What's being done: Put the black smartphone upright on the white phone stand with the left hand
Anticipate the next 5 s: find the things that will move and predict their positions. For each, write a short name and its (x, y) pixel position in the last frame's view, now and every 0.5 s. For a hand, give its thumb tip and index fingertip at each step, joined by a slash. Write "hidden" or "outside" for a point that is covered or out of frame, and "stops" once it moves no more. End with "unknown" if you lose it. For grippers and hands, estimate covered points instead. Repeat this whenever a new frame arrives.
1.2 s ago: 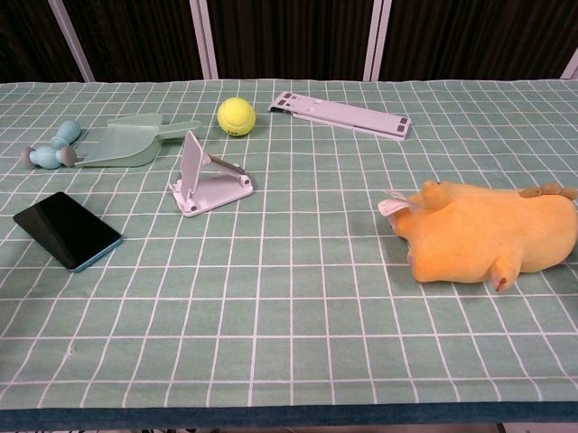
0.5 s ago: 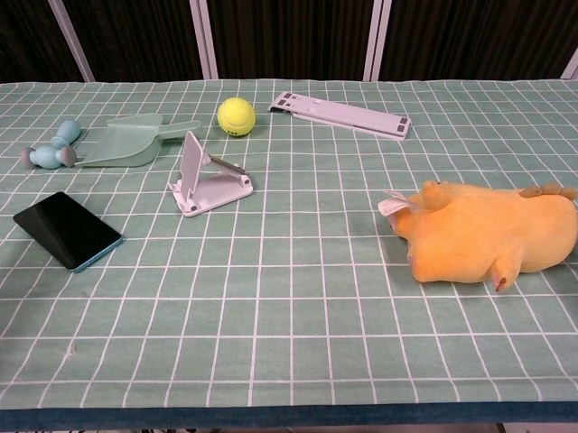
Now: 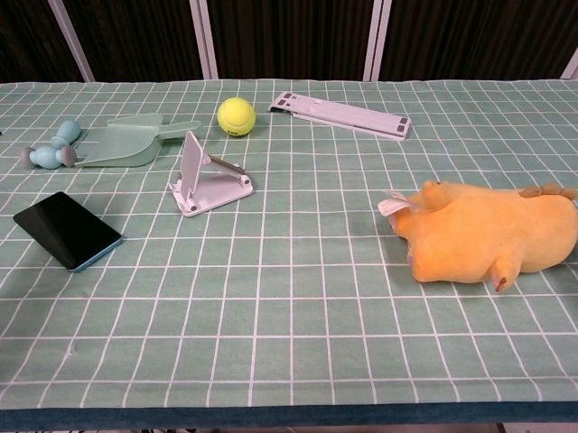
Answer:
black smartphone: (68, 231) (68, 231) (68, 231) (68, 231) (67, 232) (66, 235) (68, 229) (76, 194) (112, 133) (151, 110) (167, 116)
left robot hand: outside (0, 212)/(68, 165) (8, 235)/(91, 184) (25, 251)/(100, 203) (36, 256)/(103, 214) (40, 257)/(100, 218) (44, 251)/(97, 214) (57, 219)/(97, 180) (106, 163)/(123, 120) (159, 133)/(156, 95) (181, 129)/(168, 100)

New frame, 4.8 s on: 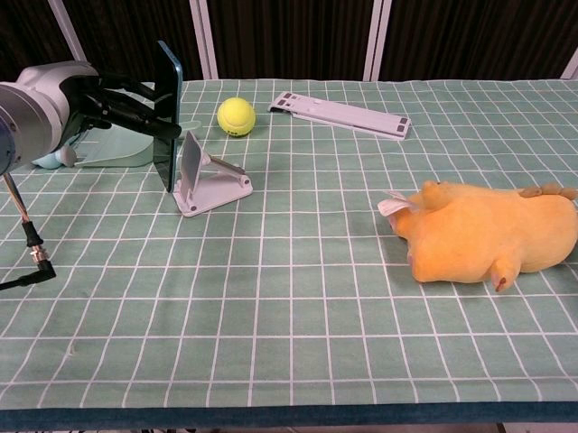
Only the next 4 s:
black smartphone: (167, 115) (169, 119) (177, 129) (182, 139) stops
left robot hand: (180, 132)/(170, 98) (183, 129)/(168, 104) (191, 140)/(176, 115) (193, 151)/(179, 123) (193, 154)/(179, 125) (188, 151)/(172, 119) (185, 144)/(159, 116) (150, 120)/(124, 81) outside

